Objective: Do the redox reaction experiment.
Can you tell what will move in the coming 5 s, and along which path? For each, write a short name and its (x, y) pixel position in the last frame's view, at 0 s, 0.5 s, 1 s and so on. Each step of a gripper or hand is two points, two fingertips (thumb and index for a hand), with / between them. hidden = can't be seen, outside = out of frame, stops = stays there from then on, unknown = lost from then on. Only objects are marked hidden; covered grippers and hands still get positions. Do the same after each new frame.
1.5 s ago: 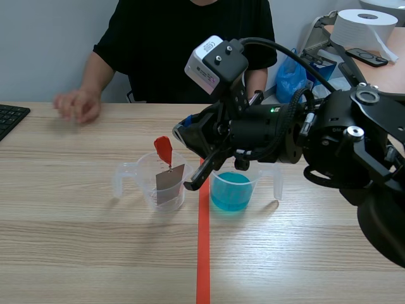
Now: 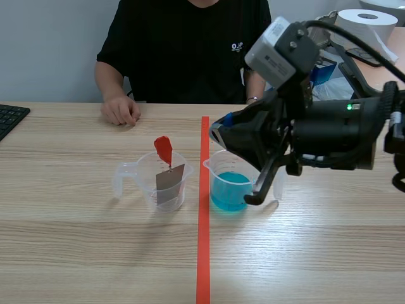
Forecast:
metal plate with red handle: (168, 176) (168, 176) (168, 176) (168, 176) (168, 176) (168, 176) (168, 176) (167, 170) (167, 144) (168, 118) (198, 104)
robot's right gripper: (217, 133)/(218, 133) (268, 136)/(268, 136) (250, 173)/(275, 123) (239, 178)/(266, 124) (192, 162)/(223, 108) (156, 181)/(185, 130) (151, 167)/(169, 138) (155, 145)/(156, 143) (150, 129)/(151, 127) (152, 64)/(153, 63) (184, 45)/(186, 44)

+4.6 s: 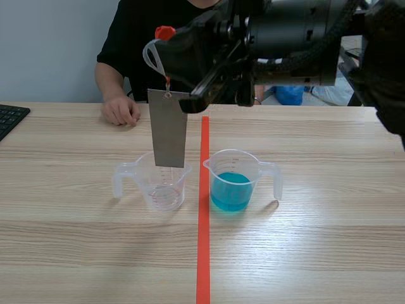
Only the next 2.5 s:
metal plate with red handle: (168, 113) (205, 102) (237, 96) (243, 102) stops
human hand: (139, 117)/(134, 124) (139, 117)/(134, 124) (139, 117)/(134, 124) (139, 117)/(134, 124) (139, 117)/(134, 124) (76, 118)/(61, 124)
robot's right gripper: (153, 56)/(154, 55) (197, 43)/(198, 43) (230, 38)/(231, 37) (238, 42)/(239, 42) stops

